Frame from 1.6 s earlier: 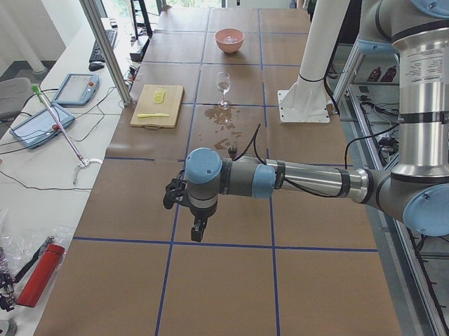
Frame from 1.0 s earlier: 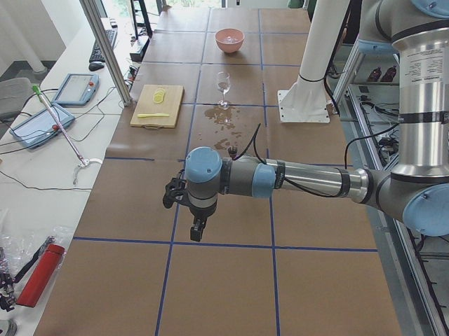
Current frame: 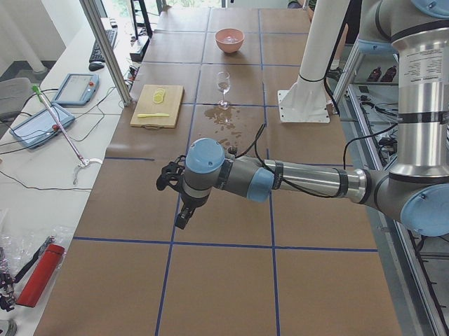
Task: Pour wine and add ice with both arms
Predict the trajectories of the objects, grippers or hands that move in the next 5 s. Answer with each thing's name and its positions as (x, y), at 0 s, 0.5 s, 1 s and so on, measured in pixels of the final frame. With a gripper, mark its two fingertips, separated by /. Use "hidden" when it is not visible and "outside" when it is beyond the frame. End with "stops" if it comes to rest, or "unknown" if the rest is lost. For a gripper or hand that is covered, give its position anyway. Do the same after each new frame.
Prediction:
robot's left gripper: (183, 225)/(196, 202) (163, 204)/(180, 184) (161, 182)/(180, 167) (170, 158)/(186, 144) (189, 151)/(200, 136) (206, 151)/(214, 136) (221, 151)/(228, 136) (225, 156)/(231, 142) (228, 161)/(233, 147) (228, 165)/(232, 151) (227, 164)/(231, 153)

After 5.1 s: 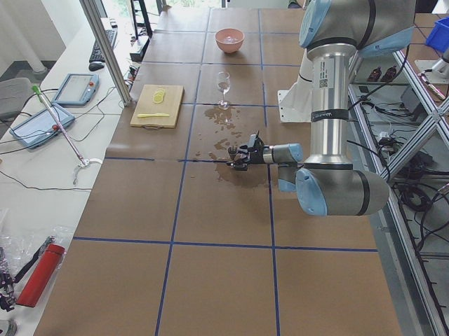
steel jigger: (232, 156) (232, 156) (232, 156) (232, 156) (232, 156) (232, 156) (231, 155) (231, 152) (235, 140) (240, 117) (232, 105)
robot's left gripper: (227, 164)/(230, 153) (227, 163)/(229, 155) (228, 163)/(230, 155) (229, 162)/(231, 155) (229, 162)/(231, 156) (229, 162)/(231, 156) (229, 159)/(230, 155) (228, 158)/(229, 154) (229, 146)/(231, 143) (238, 120)/(241, 118) (237, 105)/(240, 104)

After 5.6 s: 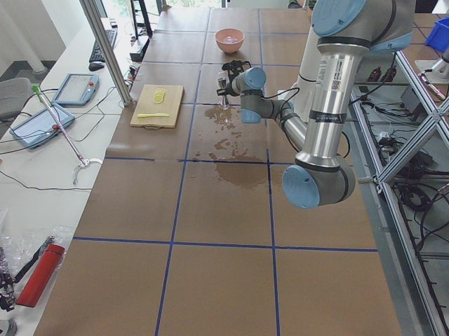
steel jigger: (223, 90) (226, 86) (229, 82) (231, 80) (233, 79) stops
robot's left gripper: (222, 95)/(225, 94) (220, 84)/(224, 83) (227, 85)/(230, 83) (230, 85)/(233, 83) (231, 82)/(234, 81) (231, 84)/(234, 83) (231, 84)/(234, 83) (231, 83)/(234, 82) stops

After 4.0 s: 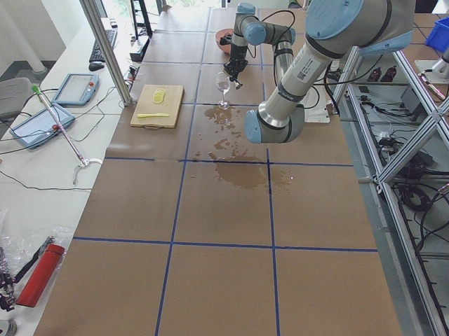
steel jigger: (233, 78) (233, 77) (233, 77) (233, 76) (233, 74) (230, 77) (227, 80) (222, 85) (215, 94) (210, 109) (208, 131)
robot's left gripper: (232, 82)/(235, 81) (232, 80)/(235, 79) (232, 80)/(235, 79) (232, 78)/(235, 78) (232, 78)/(235, 78) (232, 79)/(236, 78) (228, 83)/(232, 82) (222, 89)/(225, 88) (214, 94)/(217, 93) (206, 112)/(208, 110) (202, 136)/(203, 133)

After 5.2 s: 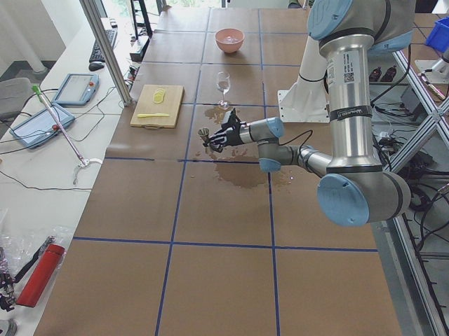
steel jigger: (206, 140) (213, 146) (219, 153) (224, 158) (226, 158) (227, 158) stops
robot's left gripper: (204, 145)/(205, 142) (214, 158)/(215, 155) (220, 162)/(221, 158) (222, 162)/(223, 158) (224, 162)/(225, 158) (224, 161)/(225, 158) (224, 162)/(226, 158) (224, 162)/(226, 156) (222, 161)/(225, 151) (221, 160)/(225, 144) (220, 151)/(226, 136)

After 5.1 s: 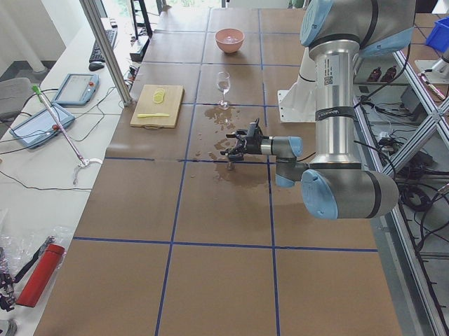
robot's left gripper: (220, 150)/(226, 135) (203, 151)/(213, 138) (180, 164)/(193, 154) (161, 183)/(177, 171) (170, 222)/(182, 203) (193, 234)/(197, 210) (199, 236)/(201, 211) stops
robot's right gripper: (228, 4)/outside (229, 4)/outside (229, 4)/outside (229, 4)/outside (229, 4)/outside (229, 4)/outside (228, 9)/(226, 5) (226, 25)/(225, 20) (227, 35)/(226, 29) (229, 40)/(228, 35) (230, 42)/(228, 37)

